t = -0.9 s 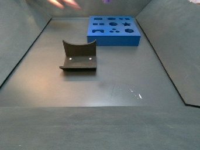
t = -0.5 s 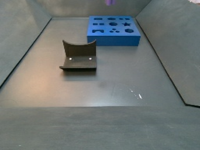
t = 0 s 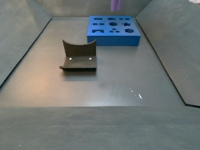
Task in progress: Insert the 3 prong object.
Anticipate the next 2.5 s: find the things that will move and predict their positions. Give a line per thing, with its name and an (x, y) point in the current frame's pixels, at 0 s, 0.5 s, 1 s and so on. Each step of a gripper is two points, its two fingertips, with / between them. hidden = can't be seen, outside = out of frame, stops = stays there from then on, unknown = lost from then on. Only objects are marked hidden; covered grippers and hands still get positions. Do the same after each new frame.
purple three-prong peg: (116, 4) (116, 8) (116, 11) (116, 14) (116, 16) (115, 19)
robot gripper: outside outside outside (112, 2)/(125, 5) (112, 7)/(124, 11) (111, 13)/(123, 16)

